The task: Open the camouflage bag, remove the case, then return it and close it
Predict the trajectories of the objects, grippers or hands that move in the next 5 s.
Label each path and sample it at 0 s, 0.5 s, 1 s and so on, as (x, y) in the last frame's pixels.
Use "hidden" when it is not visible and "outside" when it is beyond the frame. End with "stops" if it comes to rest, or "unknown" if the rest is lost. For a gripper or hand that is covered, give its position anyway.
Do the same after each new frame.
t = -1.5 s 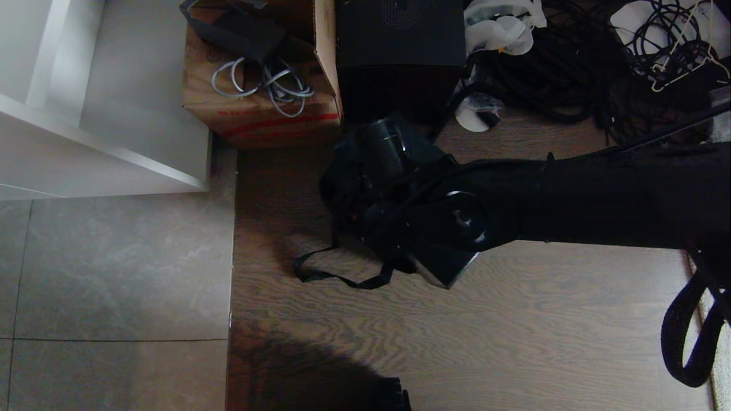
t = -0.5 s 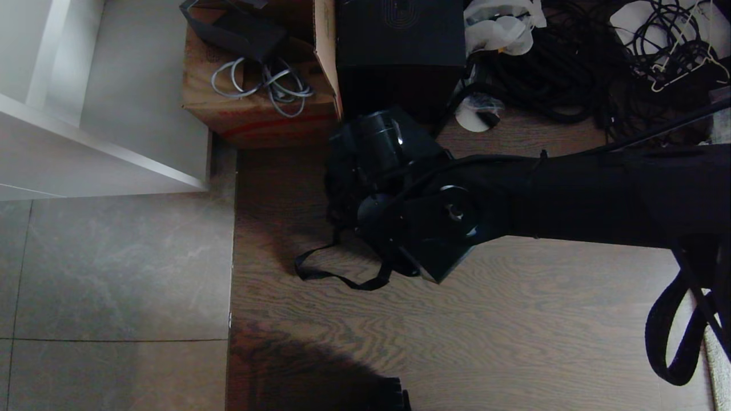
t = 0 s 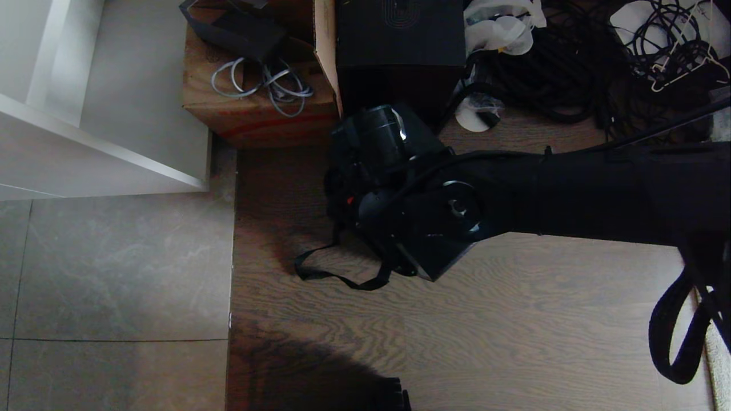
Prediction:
black case with handle: (402, 196) (403, 197) (404, 197) (405, 198) (409, 200) (412, 202) (413, 200) (410, 204) (407, 211) (403, 217) (405, 218)
robot's right gripper: (431, 164) (435, 156) (428, 168) (423, 184) (423, 185) (436, 175) (435, 177) (430, 183) (422, 198) (418, 208) (418, 209)

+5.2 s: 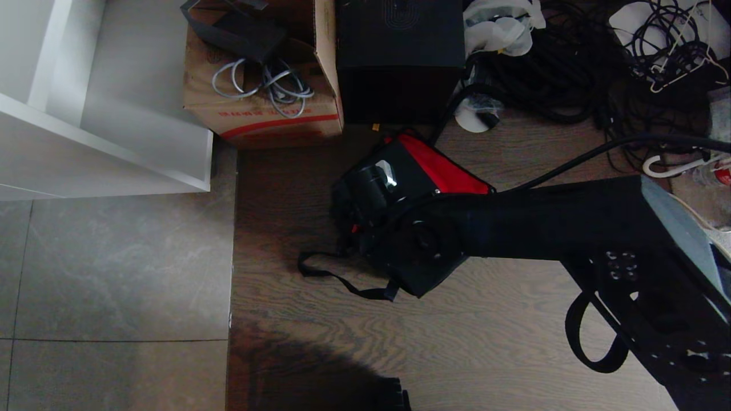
black case with handle: (405, 218) (414, 212) (417, 213) (419, 221) (418, 229) (411, 232) (404, 236) (398, 239) stops
robot's right gripper: (420, 205) (433, 191) (437, 190) (438, 205) (435, 213) (426, 213) (419, 222) (414, 229) (410, 236) (409, 245) (421, 244)

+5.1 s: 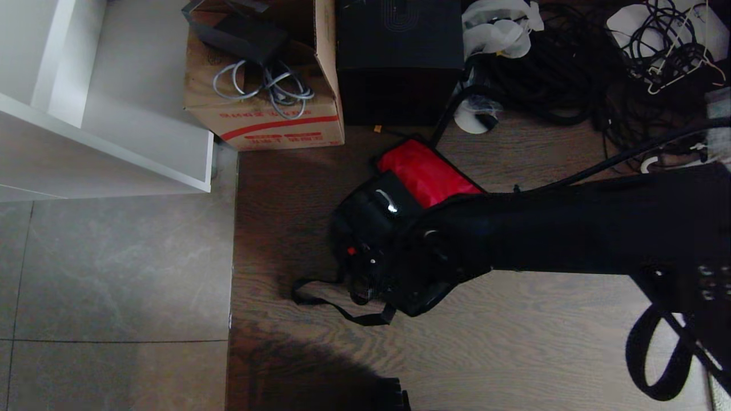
robot's right gripper: (429, 242) (465, 246) (477, 245) (491, 245) (492, 248) (504, 239) (494, 226) (478, 210) (481, 204) (485, 200) (468, 191)

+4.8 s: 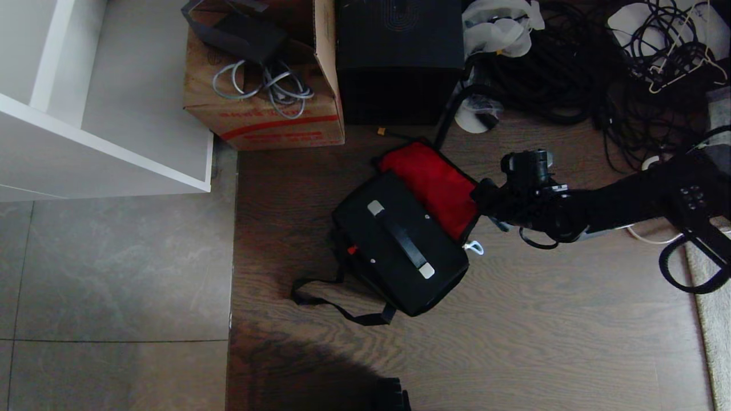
black case with handle: (400, 244) (401, 246) (403, 248) (411, 253) (416, 264) (415, 274) stops
camouflage bag with red lining: (409, 228) (412, 225) (414, 222) (415, 241) (417, 253) (415, 262) stops
robot's right gripper: (479, 202) (456, 178) (476, 213) (477, 262) (483, 304) (472, 327) (434, 359) (432, 320) (429, 266) (404, 272) (408, 279)

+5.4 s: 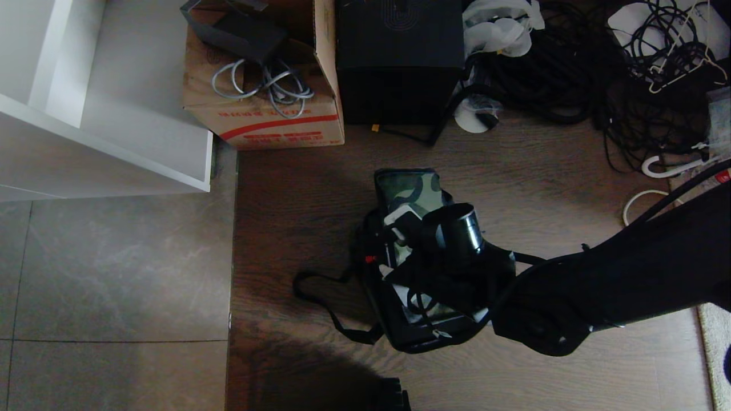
robot's right gripper: (400, 264) (388, 237) (395, 226) (396, 222) (394, 222) (389, 217) (389, 211) (394, 205) (394, 200) (394, 199) (378, 220)

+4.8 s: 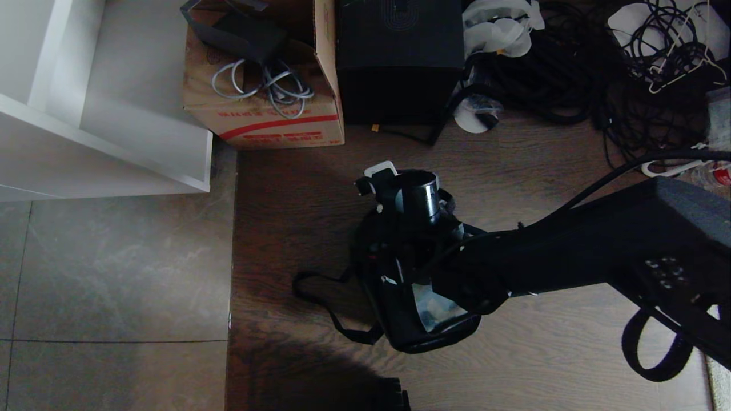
robot's right gripper: (384, 212) (374, 217) (390, 211) (409, 196) (414, 231) (438, 258) (563, 329) outside outside outside outside

